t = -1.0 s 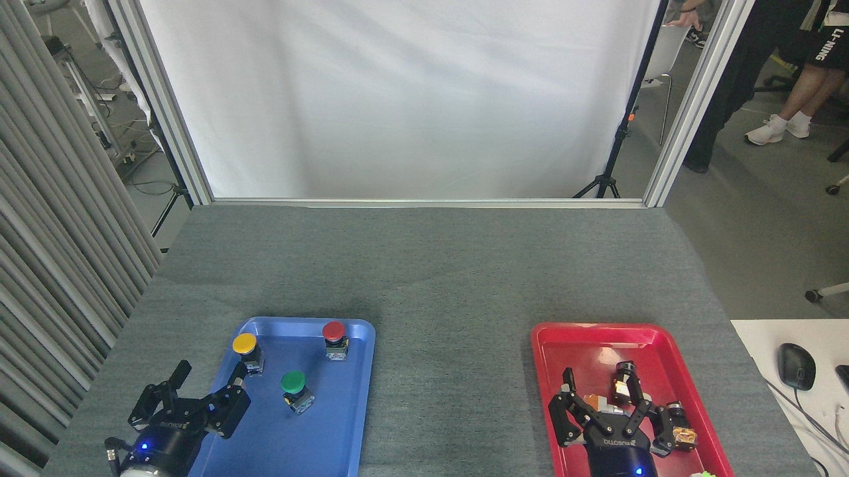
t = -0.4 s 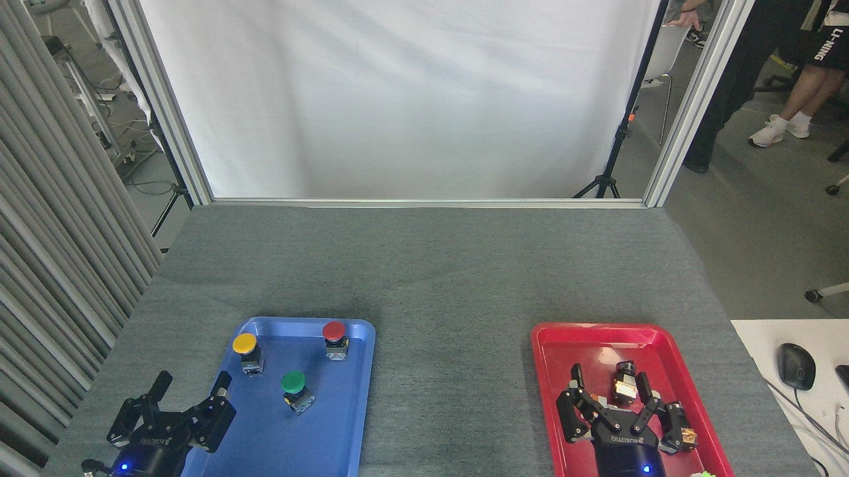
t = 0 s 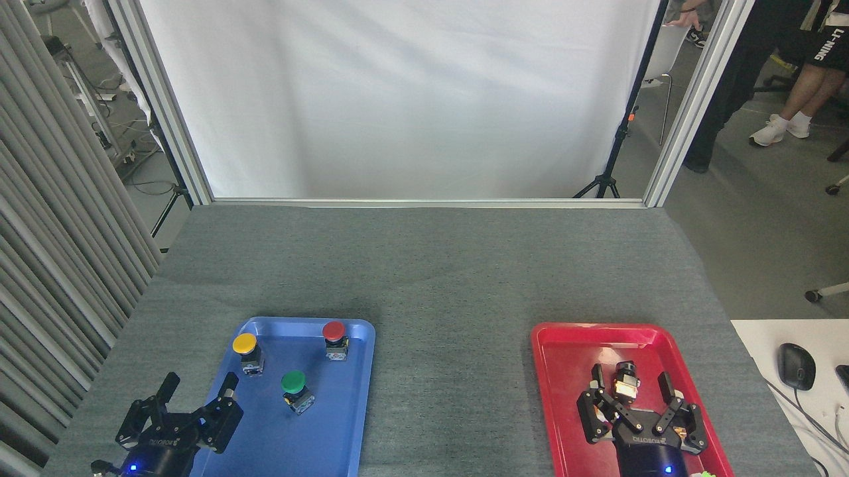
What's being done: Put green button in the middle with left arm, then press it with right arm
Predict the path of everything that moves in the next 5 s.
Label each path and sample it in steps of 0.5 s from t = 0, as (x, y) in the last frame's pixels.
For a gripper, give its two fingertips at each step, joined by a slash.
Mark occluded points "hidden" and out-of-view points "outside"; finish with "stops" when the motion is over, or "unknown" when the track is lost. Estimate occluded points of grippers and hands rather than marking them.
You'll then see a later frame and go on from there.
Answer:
green push button: (297, 392) (297, 392) (297, 392) (297, 392) (297, 392) (297, 392) (297, 392) (297, 392) (298, 391) (300, 388) (305, 377)
robot's left gripper: (176, 371)/(229, 370) (175, 373)/(228, 372) (173, 375)/(227, 373) (176, 379)/(229, 377) (204, 382)/(257, 384) (260, 399)/(310, 405) (265, 395)/(313, 401) (276, 393)/(323, 399) (280, 386)/(319, 391) (302, 389)/(302, 389) (309, 377)/(309, 377)
robot's right gripper: (659, 375)/(598, 369) (664, 372)/(602, 366) (667, 364)/(604, 359) (668, 364)/(605, 359) (650, 367)/(589, 362) (626, 374)/(567, 371) (620, 374)/(561, 374) (611, 377)/(552, 380) (618, 381)/(560, 380) (600, 381)/(543, 383) (591, 382)/(535, 388)

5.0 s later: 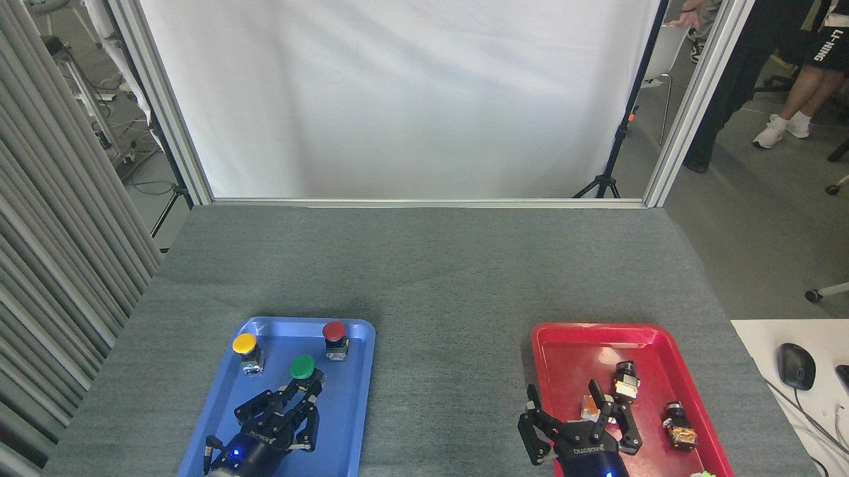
green push button: (305, 376) (394, 367) (447, 380) (446, 388) (447, 396) (447, 396) hidden (447, 396) stops
robot's left gripper: (309, 376)/(309, 376) (395, 366)/(395, 366) (448, 380)/(448, 380) (436, 382)/(455, 396) (429, 385)/(468, 414) (281, 367)/(333, 381) (210, 380)/(266, 382) (185, 382)/(243, 380) (182, 385)/(240, 382) (171, 388)/(229, 382) (171, 389)/(229, 383)
robot's right gripper: (590, 383)/(534, 388) (593, 389)/(537, 393) (593, 380)/(536, 384) (592, 390)/(536, 392) (580, 385)/(525, 388) (495, 366)/(495, 366) (438, 372)/(438, 372) (454, 384)/(454, 384) (482, 343)/(457, 345) (623, 382)/(566, 376) (639, 399)/(581, 397)

